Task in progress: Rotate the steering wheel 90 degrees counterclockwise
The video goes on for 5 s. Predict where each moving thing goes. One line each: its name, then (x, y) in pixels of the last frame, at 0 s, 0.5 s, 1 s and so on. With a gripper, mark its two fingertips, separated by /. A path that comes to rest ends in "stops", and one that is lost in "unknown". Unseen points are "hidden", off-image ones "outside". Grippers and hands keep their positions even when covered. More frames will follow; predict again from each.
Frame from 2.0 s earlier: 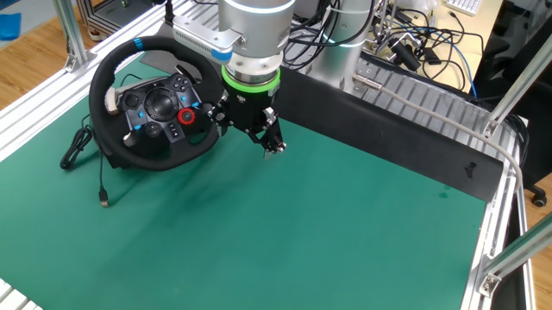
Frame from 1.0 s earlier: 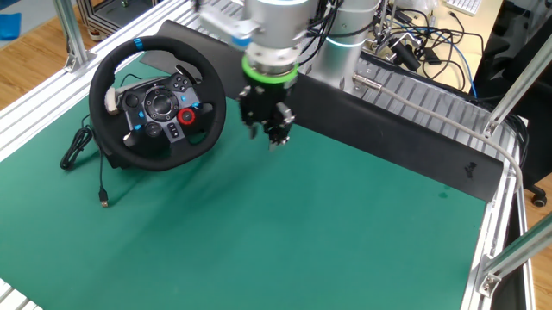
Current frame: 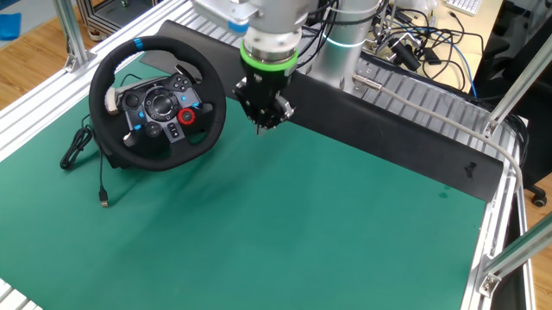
gripper: (259, 131)/(259, 131) (238, 130)/(238, 130) (223, 127)/(223, 127) (223, 126)/(223, 126) (224, 126)/(224, 126) (224, 126)/(224, 126) (222, 127)/(222, 127) (223, 126)/(223, 126) (223, 123)/(223, 123) (224, 112)/(219, 106) (213, 95)/(194, 76)

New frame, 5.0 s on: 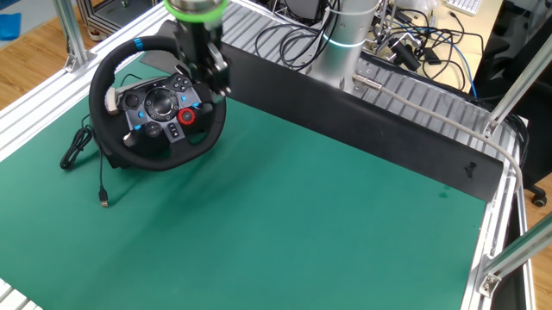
gripper: (213, 95)/(194, 76) (191, 71)/(169, 54) (175, 55)/(151, 39) (156, 46)/(131, 31) (147, 44)/(122, 32) (139, 48)/(114, 36) (139, 53)/(116, 42) (138, 66)/(115, 54) (131, 66)/(117, 60) (124, 80)/(111, 74) (123, 93)/(112, 88)

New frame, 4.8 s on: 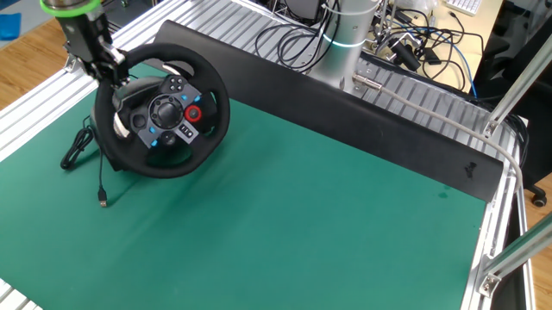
gripper: (121, 94)/(110, 89) (124, 91)/(108, 84) (133, 76)/(101, 59) (138, 60)/(110, 46) (139, 59)/(125, 52) (140, 67)/(128, 62) (132, 75)/(121, 70) (132, 85)/(120, 80) (131, 88)/(120, 83) (133, 84)/(112, 73) (144, 67)/(109, 47)

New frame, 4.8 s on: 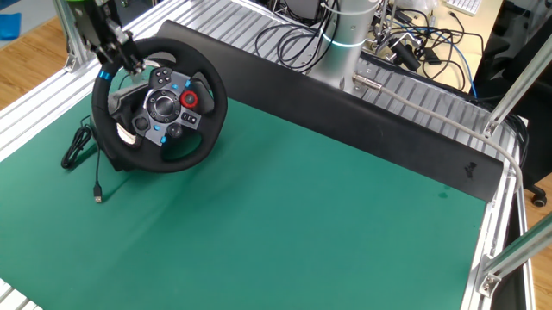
gripper: (134, 82)/(111, 69) (144, 66)/(109, 46) (146, 59)/(124, 46) (143, 57)/(131, 50) (140, 61)/(128, 54) (125, 66)/(112, 60) (128, 64)/(115, 58) (127, 65)/(114, 58) (127, 65)/(114, 59) (129, 77)/(119, 71) (139, 78)/(113, 61)

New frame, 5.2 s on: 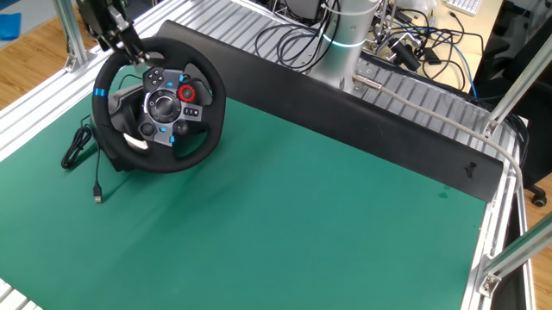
gripper: (141, 71)/(108, 50) (152, 64)/(126, 47) (151, 63)/(127, 50) (146, 62)/(134, 55) (140, 66)/(129, 60) (137, 80)/(126, 74) (133, 89)/(122, 83) (133, 91)/(122, 85) (137, 86)/(119, 75) (141, 80)/(118, 66) (140, 80)/(117, 66)

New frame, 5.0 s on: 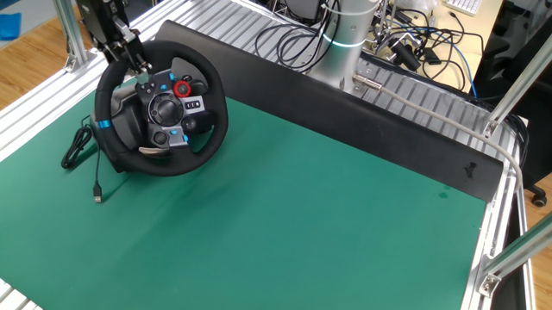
gripper: (141, 80)/(117, 66) (141, 80)/(118, 66) (141, 80)/(117, 66) (147, 79)/(119, 63) (161, 73)/(145, 64) (157, 73)/(144, 66) (147, 77)/(134, 70) (147, 77)/(136, 70) (151, 75)/(131, 63) (167, 72)/(132, 49) (176, 69)/(147, 50)

